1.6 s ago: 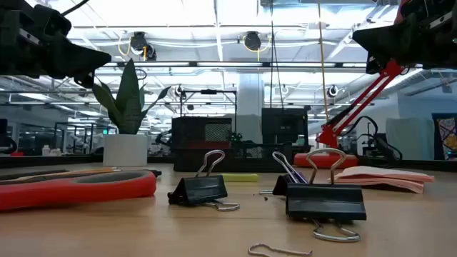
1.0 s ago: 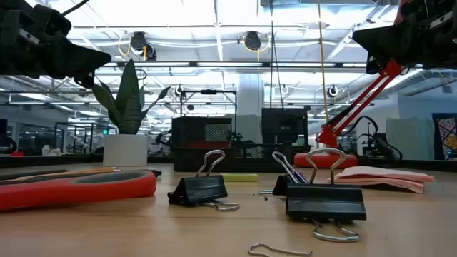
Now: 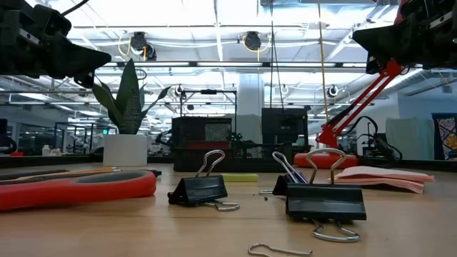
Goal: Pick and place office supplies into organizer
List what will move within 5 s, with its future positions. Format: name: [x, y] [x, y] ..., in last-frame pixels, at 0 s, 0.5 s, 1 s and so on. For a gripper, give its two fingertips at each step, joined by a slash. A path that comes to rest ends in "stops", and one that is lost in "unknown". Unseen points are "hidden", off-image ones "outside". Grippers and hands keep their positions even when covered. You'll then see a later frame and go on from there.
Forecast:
robot's left gripper: [110, 58]/[110, 58] [110, 58]/[110, 58] [110, 58]/[110, 58] [110, 58]/[110, 58] [110, 58]/[110, 58] [110, 58]/[110, 58] [111, 57]/[110, 57] [112, 48]/[111, 48] [116, 56]/[116, 55] stops
robot's right gripper: [356, 43]/[356, 43] [356, 43]/[356, 43] [356, 43]/[356, 43] [356, 43]/[356, 43] [356, 43]/[356, 43] [356, 42]/[356, 43] [356, 42]/[356, 43] [357, 36]/[357, 36] [355, 21]/[355, 21] [342, 22]/[342, 22] [341, 16]/[332, 21]

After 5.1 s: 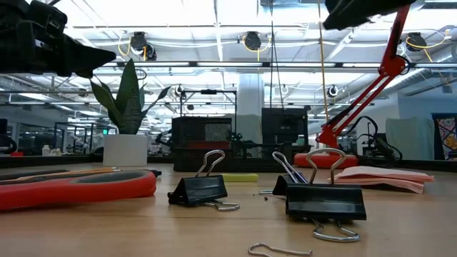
pink sticky note pad: [382, 178] [382, 178] [382, 178] [382, 178] [378, 178] [368, 177] [358, 177] [345, 172] [329, 161] [313, 149] [290, 115]
robot's left gripper: [116, 56]/[116, 56] [116, 60]/[116, 60] [116, 63]/[115, 63] stops
robot's right gripper: [340, 18]/[326, 25] [359, 91]/[328, 89] [426, 105]/[358, 101] [435, 162]/[368, 133] [431, 177]/[370, 137] [406, 192]/[357, 148] [397, 184]/[368, 159] [383, 177]/[372, 168] [366, 165]/[366, 164] [343, 138]/[343, 138] [316, 85]/[316, 85]

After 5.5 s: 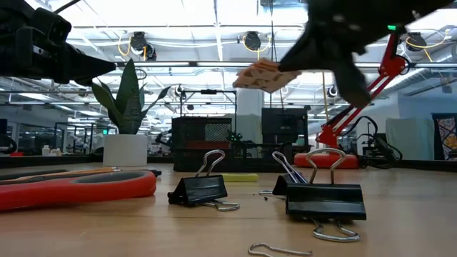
pink sticky note pad: [266, 76] [257, 89] [261, 112] [264, 133] [266, 148] [268, 163] stops
robot's right gripper: [280, 64]/[280, 64] [267, 78]/[267, 78] [273, 103]/[273, 103] [268, 120]/[268, 120] [269, 141]/[269, 141] [268, 152]/[266, 144] [262, 87]/[262, 81] [266, 90]/[266, 90] [275, 115]/[275, 115] [276, 131]/[276, 131] [271, 143]/[271, 143]

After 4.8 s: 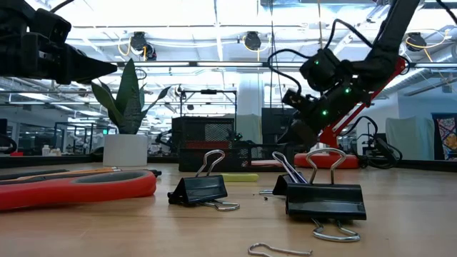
robot's left gripper: [117, 69]/[117, 68] [117, 69]/[117, 68] [117, 69]/[117, 69] [117, 68]/[117, 68] [113, 71]/[112, 70] [118, 105]/[118, 104] [124, 102]/[124, 101] [117, 127]/[126, 122] [107, 145]/[123, 140] [102, 163]/[117, 161] [96, 178]/[109, 180]
robot's right gripper: [274, 141]/[274, 141] [273, 147]/[273, 147] [269, 106]/[269, 106] [288, 42]/[288, 42] [345, 58]/[345, 58] [340, 59]/[340, 59] [338, 32]/[338, 32] [337, 34]/[336, 34] [335, 35]/[335, 35] stops

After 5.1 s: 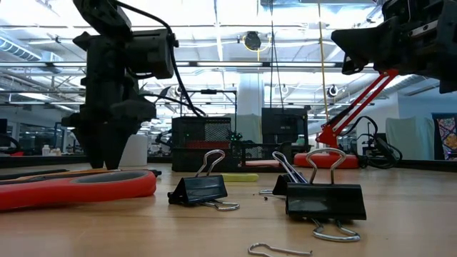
orange pencil: [69, 173] [74, 167] [80, 161] [86, 154] [146, 109] [207, 64] [220, 75] [223, 101] [221, 122] [220, 127] [218, 129]
robot's left gripper: [96, 178]/[109, 180] [97, 179]/[104, 180] [106, 175]/[106, 175] [148, 143]/[150, 142] [201, 69]/[201, 67] [219, 31]/[219, 30] [229, 41]/[230, 40] [243, 78]/[243, 77] [241, 102]/[241, 102] [237, 107]/[238, 107] [238, 106]/[241, 104]
robot's right gripper: [334, 38]/[334, 38] [334, 38]/[334, 38] [334, 38]/[334, 38] [334, 39]/[334, 39] [334, 40]/[334, 40] [334, 41]/[334, 41] [333, 45]/[333, 45] [333, 49]/[333, 49] stops

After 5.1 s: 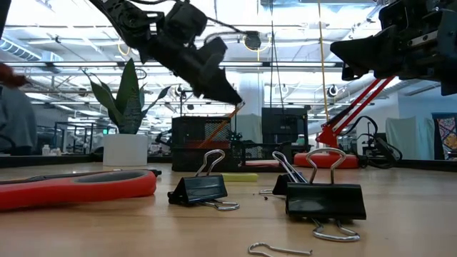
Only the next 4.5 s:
orange pencil: [60, 176] [60, 176] [60, 176] [60, 176] [60, 176] [71, 165] [97, 135] [123, 106] [169, 80] [214, 64]
robot's left gripper: [239, 100]/[242, 98] [202, 44]/[206, 40] [155, 62]/[159, 51] [105, 143]/[117, 141] [108, 173]/[120, 176] [105, 185]/[113, 188] [118, 176]/[120, 177] [176, 96]/[176, 95] outside [230, 32]/[231, 31]

